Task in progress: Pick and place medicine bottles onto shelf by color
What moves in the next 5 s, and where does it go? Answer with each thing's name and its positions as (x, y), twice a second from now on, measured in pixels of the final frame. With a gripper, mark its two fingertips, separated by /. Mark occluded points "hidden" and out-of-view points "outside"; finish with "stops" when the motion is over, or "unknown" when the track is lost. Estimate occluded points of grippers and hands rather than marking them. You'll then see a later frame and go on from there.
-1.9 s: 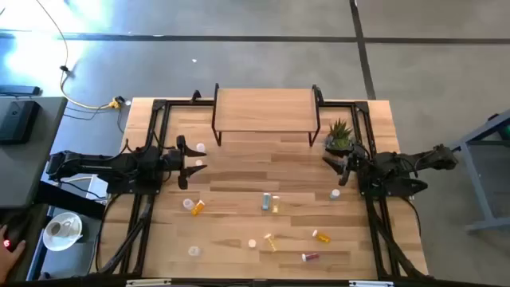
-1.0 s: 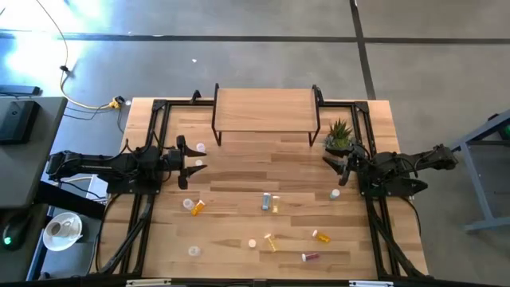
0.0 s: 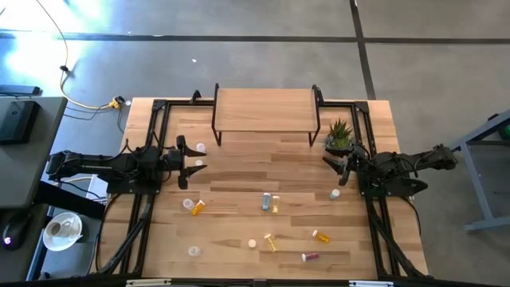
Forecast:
robot's left gripper: (207, 156)/(208, 166) (207, 156)/(208, 166) (207, 156)/(208, 166) (207, 154)/(208, 163) (201, 141)/(204, 150) (203, 152)/(207, 158) (198, 150)/(202, 157) (192, 153)/(199, 159) (194, 159)/(201, 164) stops

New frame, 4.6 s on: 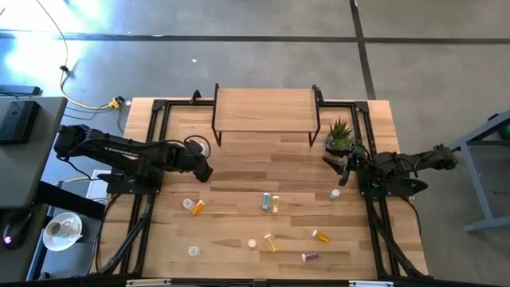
robot's left gripper: (196, 160)/(203, 165) (196, 161)/(204, 166) (198, 162)/(202, 166) (205, 163)/(208, 167) (221, 137)/(224, 141) (221, 88)/(225, 93) (224, 79)/(227, 83) (227, 92)/(230, 95) stops

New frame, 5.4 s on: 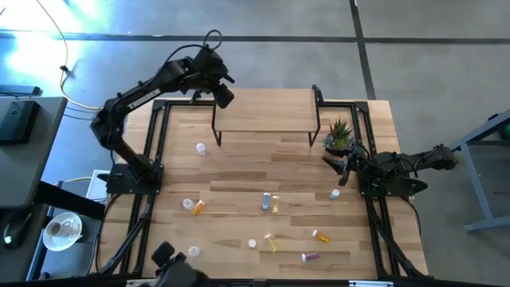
robot's left gripper: (220, 84)/(225, 90) (226, 110)/(229, 117) (238, 138)/(240, 146) (242, 148)/(244, 156) (242, 141)/(244, 149) stops
robot's right gripper: (322, 157)/(325, 150) (322, 157)/(325, 150) (322, 157)/(325, 150) (322, 157)/(325, 150) (328, 156)/(329, 149) (328, 170)/(331, 166) (330, 188)/(336, 185) (333, 187)/(339, 185) (333, 193)/(339, 190) (332, 195)/(338, 192) (331, 195)/(334, 193)

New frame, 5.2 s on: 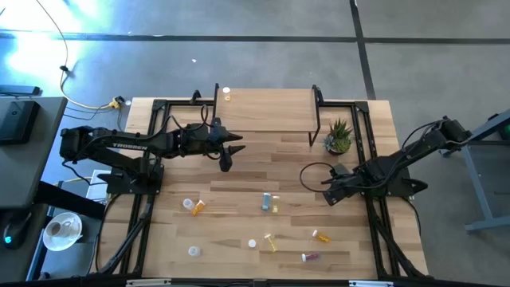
light blue medicine bottle: hidden hidden (305, 158) (315, 116) hidden hidden hidden hidden hidden hidden hidden
robot's right gripper: (329, 195)/(333, 193) (310, 187)/(312, 186) (297, 160)/(300, 158) (314, 116)/(318, 115) (318, 95)/(322, 93) (305, 95)/(310, 93) (299, 100)/(302, 98) (300, 98)/(304, 96) (299, 100)/(302, 98) (297, 101)/(303, 97) (296, 95)/(302, 91)

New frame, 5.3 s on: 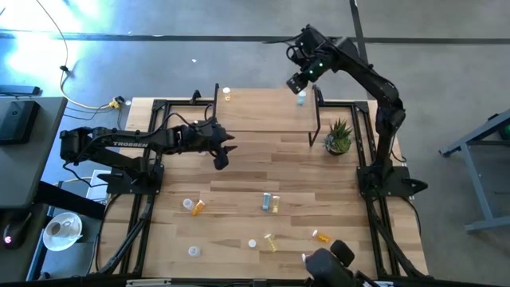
translucent white medicine bottle: (189, 205) (189, 205) (189, 205) (189, 205) (189, 205) (189, 205) hidden hidden hidden (216, 163) (224, 145)
robot's left gripper: (234, 139)/(237, 146) (226, 144)/(228, 151) (210, 161)/(213, 168) (195, 187)/(196, 194) (186, 200)/(187, 208) (183, 197)/(185, 207) (187, 198)/(189, 209) (188, 200)/(189, 206) (192, 192)/(194, 199) (208, 172)/(209, 179) (223, 121)/(225, 128)
robot's right gripper: (294, 86)/(300, 81) (293, 100)/(298, 93) (290, 109)/(294, 101) (289, 108)/(293, 100) (287, 106)/(291, 99) (287, 106)/(290, 98) (286, 106)/(290, 98) (286, 106)/(290, 98) (292, 105)/(295, 97) (301, 112)/(304, 104) (310, 123)/(314, 117)

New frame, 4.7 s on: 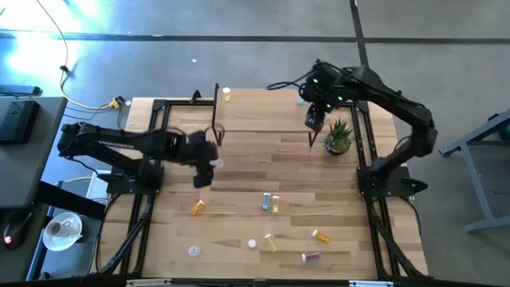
translucent white medicine bottle: (216, 163) (229, 133) (242, 103) (249, 85) hidden hidden (253, 96) (253, 96) (253, 96) (253, 96) hidden
robot's left gripper: (215, 157)/(216, 164) (225, 99)/(228, 106) (237, 77)/(241, 84) (247, 90)/(250, 96) (247, 96)/(250, 101) (246, 95)/(250, 101) (247, 93)/(252, 100) (246, 91)/(250, 99) (240, 93)/(243, 102) (249, 109)/(251, 117) (248, 134)/(249, 141)
robot's right gripper: (307, 117)/(310, 109) (312, 130)/(316, 124) (311, 133)/(316, 127) (311, 134)/(316, 128) (311, 134)/(316, 128) (311, 133)/(317, 127) (311, 133)/(317, 127) (311, 133)/(317, 127) (313, 136)/(318, 129) (312, 154)/(316, 147) (311, 167)/(315, 160)

